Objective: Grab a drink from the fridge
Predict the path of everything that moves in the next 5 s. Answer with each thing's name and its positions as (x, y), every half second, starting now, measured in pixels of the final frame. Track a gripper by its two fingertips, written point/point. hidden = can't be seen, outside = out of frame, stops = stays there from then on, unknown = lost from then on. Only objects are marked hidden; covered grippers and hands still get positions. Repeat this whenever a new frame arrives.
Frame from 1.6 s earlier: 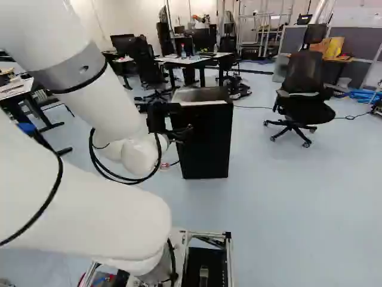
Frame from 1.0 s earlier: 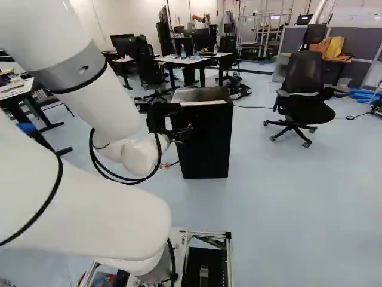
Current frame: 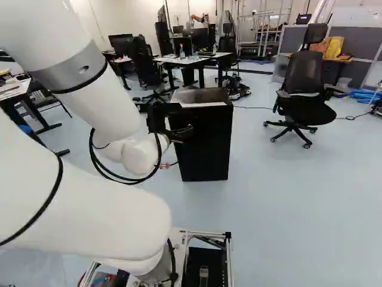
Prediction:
black mini fridge door: (202, 142) (204, 144) (205, 146) (210, 148) (215, 150) stops

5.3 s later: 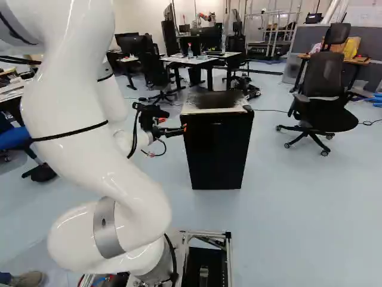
robot gripper with orange fingertips: (186, 126)/(165, 120) (184, 127)/(165, 121) (184, 129)/(168, 121) (187, 129)/(173, 118) (190, 128)/(177, 117) (192, 128)/(180, 116) (195, 128)/(182, 116) (197, 129)/(184, 117) (197, 131)/(184, 119) (197, 133)/(183, 121) (197, 135)/(183, 124)

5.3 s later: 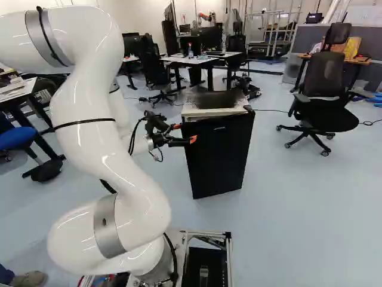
black mini fridge door: (218, 154) (218, 156) (219, 158) (220, 160) (220, 160) (221, 161) (222, 163) (224, 165) (226, 166) (228, 168) (231, 169)
robot gripper with orange fingertips: (196, 137)/(183, 126) (198, 141)/(184, 129) (199, 145)/(184, 133) (200, 147)/(186, 135) (202, 148)/(189, 135) (203, 152)/(192, 136) (205, 155)/(195, 138) (208, 161)/(199, 141) (210, 168)/(204, 145) (212, 173)/(211, 148) (215, 177)/(219, 150)

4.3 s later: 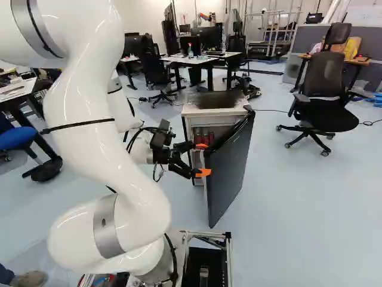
black mini fridge door: (227, 167) (230, 169) (232, 170) (236, 171) (241, 172) (249, 173) (255, 174) (263, 174) (270, 173) (276, 172) (276, 172)
robot gripper with orange fingertips: (211, 172)/(208, 147) (214, 175)/(216, 149) (217, 179)/(224, 151) (223, 180)/(233, 152) (230, 180)/(244, 153) (238, 179)/(255, 153) (246, 180)/(265, 155) (256, 179)/(278, 156) (269, 176)/(292, 153) (280, 173)/(300, 148) (283, 168)/(293, 141)

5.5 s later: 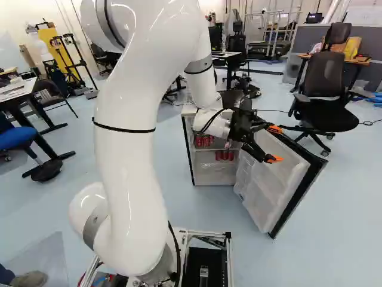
robot gripper with orange fingertips: (283, 159)/(282, 131) (275, 149)/(266, 125) (265, 140)/(248, 120) (251, 135)/(230, 119) (238, 133)/(214, 121) (226, 133)/(201, 126) (217, 134)/(192, 130) (215, 136)/(191, 133) (217, 137)/(194, 134) (218, 139)/(197, 136) (219, 140)/(199, 137)

